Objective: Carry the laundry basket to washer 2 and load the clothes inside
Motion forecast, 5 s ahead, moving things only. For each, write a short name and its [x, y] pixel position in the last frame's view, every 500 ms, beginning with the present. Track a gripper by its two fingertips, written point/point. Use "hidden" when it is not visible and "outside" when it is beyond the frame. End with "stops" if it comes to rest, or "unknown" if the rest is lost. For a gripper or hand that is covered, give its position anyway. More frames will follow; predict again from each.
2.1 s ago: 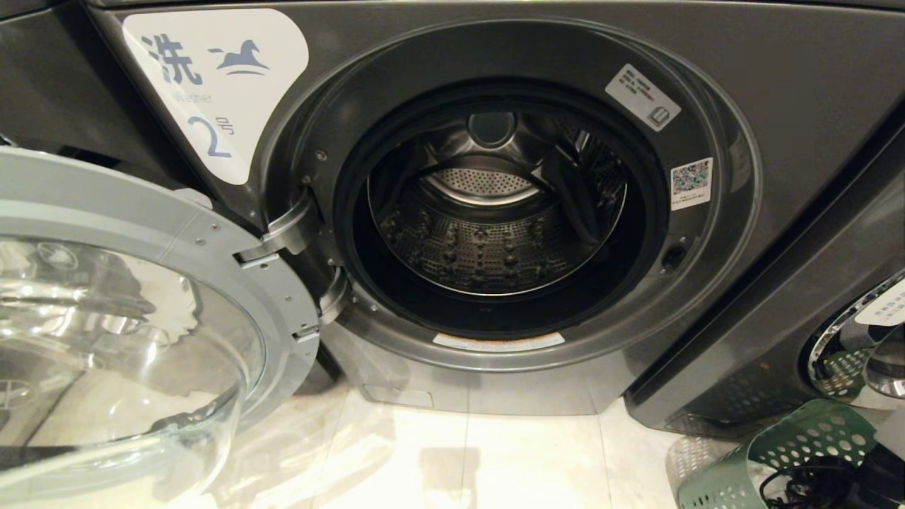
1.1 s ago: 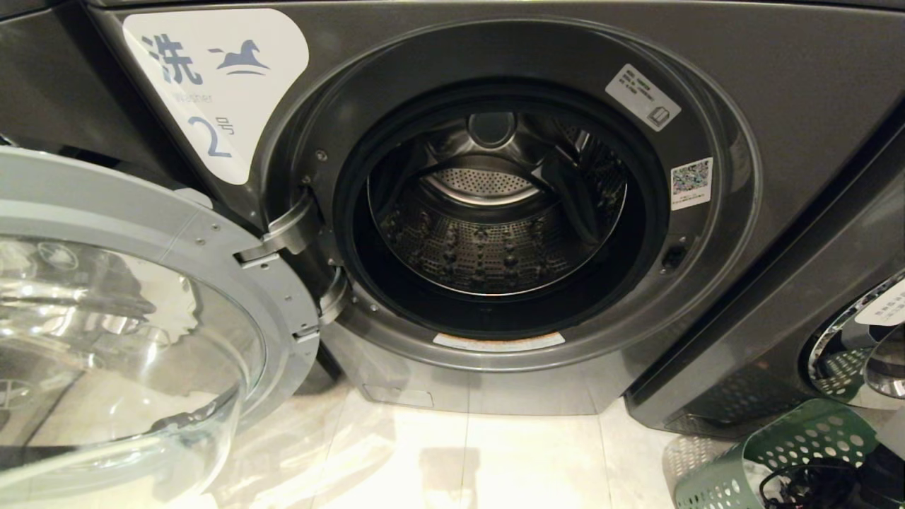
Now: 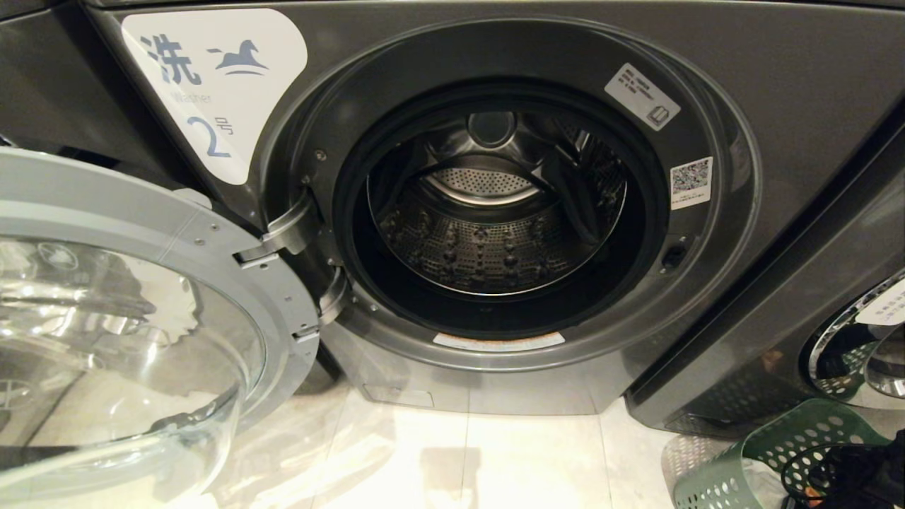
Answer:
white garment with blue print: [775, 492] [784, 491] [821, 481] [837, 466] [804, 434] [711, 388] [593, 352] [503, 321] [482, 291] [475, 270] [474, 263]
yellow garment: [817, 498] hidden hidden hidden hidden [755, 398] [643, 355] [545, 312] [528, 283] [525, 257] [524, 250]
robot's right gripper: outside outside outside outside outside [831, 369]/[833, 366] [615, 299]/[617, 295] [542, 256]/[546, 251] [524, 197]/[528, 193] [518, 159]/[522, 156] [522, 146]/[527, 144]

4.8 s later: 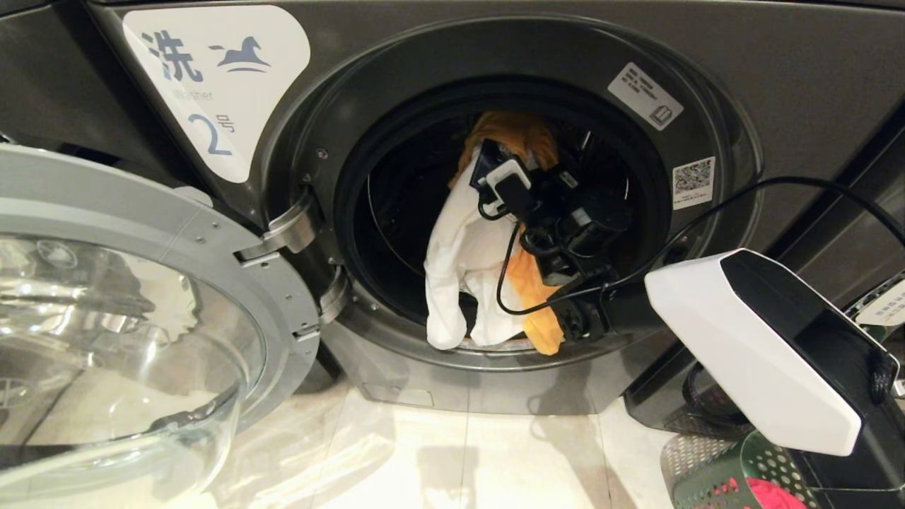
yellow garment: [523, 243] [525, 259] [525, 275] stops
robot's right gripper: [523, 146]/[528, 143] [520, 178]/[524, 175] [512, 214]/[537, 191] [518, 269]/[559, 231] [651, 486]/[686, 406] outside outside outside outside outside outside

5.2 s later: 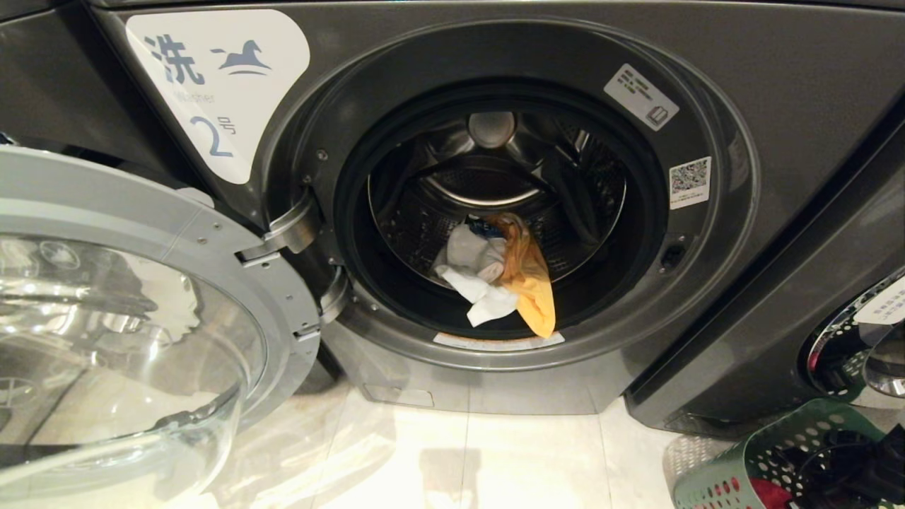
pink-red garment: [776, 500] [776, 500] [781, 500] [806, 497] [826, 476] [818, 439] [721, 375] [582, 306] [509, 269] [469, 255] [463, 261]
robot's right gripper: outside outside outside outside outside outside [879, 262]/[880, 251] [645, 185]/[647, 176] [549, 163]/[553, 157] [492, 146]/[495, 140] [495, 149]/[497, 145]

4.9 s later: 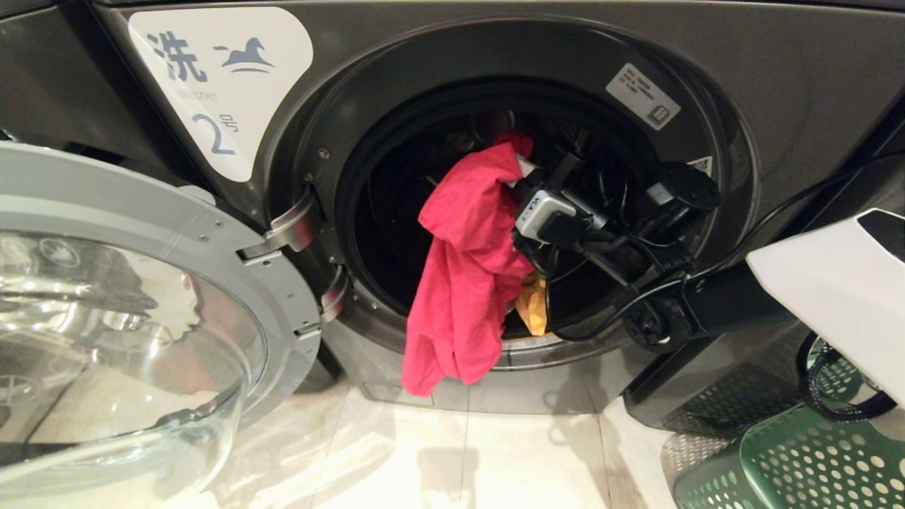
pink-red garment: [464, 262] [461, 258] [460, 263] [459, 275] [458, 287] stops
robot's right gripper: [494, 148]/[497, 144] [490, 118]/[493, 114] [489, 133]/[496, 125] [487, 166]/[520, 135] [459, 266]/[500, 227] [487, 353]/[553, 345] [448, 337]/[511, 355] [456, 325]/[513, 339] [458, 329]/[507, 343] [480, 335]/[483, 336] [485, 294]/[488, 294]

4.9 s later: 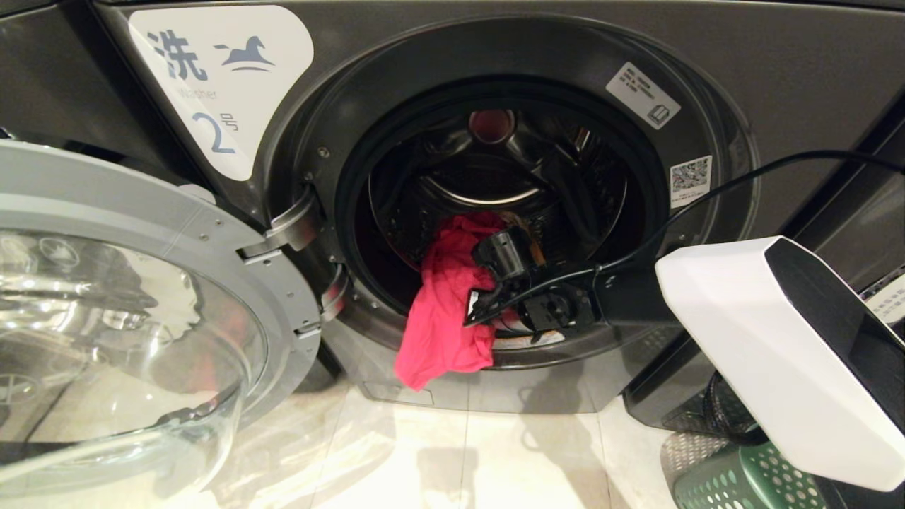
yellow garment: [525, 276] [525, 276] [525, 276] [525, 276] [525, 276] [525, 276] [525, 276] [525, 276] [525, 276] [520, 271] [509, 257]
pink-red garment: [455, 297] [466, 271] [477, 230] [481, 240] [481, 248] [478, 256] stops
robot's right gripper: [485, 307]/[488, 307] [488, 197]/[491, 196] [488, 132]/[491, 130] [503, 151]/[506, 149] [501, 182]/[529, 165] [470, 221]/[510, 194] [472, 266]/[516, 232] [506, 296]/[535, 284] [520, 304]/[521, 303] [513, 294]/[515, 294] [524, 260]/[526, 259]

